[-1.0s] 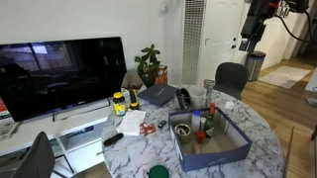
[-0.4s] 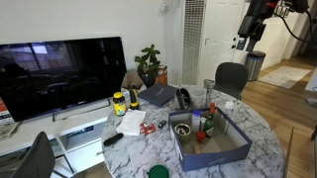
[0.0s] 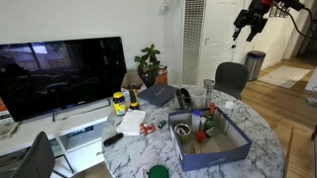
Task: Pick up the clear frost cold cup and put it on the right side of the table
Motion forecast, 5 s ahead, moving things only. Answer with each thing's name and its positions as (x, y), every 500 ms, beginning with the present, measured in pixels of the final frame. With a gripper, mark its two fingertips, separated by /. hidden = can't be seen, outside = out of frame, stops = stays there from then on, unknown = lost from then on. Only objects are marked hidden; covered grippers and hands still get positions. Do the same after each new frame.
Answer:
clear frosted plastic cup: (198, 97) (198, 97) (198, 97) (198, 97) (198, 97) (198, 97) (198, 96) (198, 91) (205, 77) (225, 84) (226, 85)
gripper: (248, 42)/(235, 39) (245, 39)/(232, 35) (237, 46)/(223, 44) (223, 78)/(209, 78) (216, 90)/(203, 92) (213, 88)/(202, 89) (205, 92)/(202, 93) (205, 88)/(205, 88) (216, 68)/(215, 68) (237, 83)/(237, 82) (238, 82)/(238, 81)

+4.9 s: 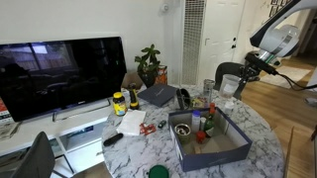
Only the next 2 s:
clear frosted plastic cup: (228, 86) (221, 82) (220, 85) (221, 92) (220, 98)
gripper: (240, 85)/(239, 84) (231, 79)/(231, 78) (229, 86)/(228, 85) (231, 90)/(230, 90) (230, 88)/(224, 84)

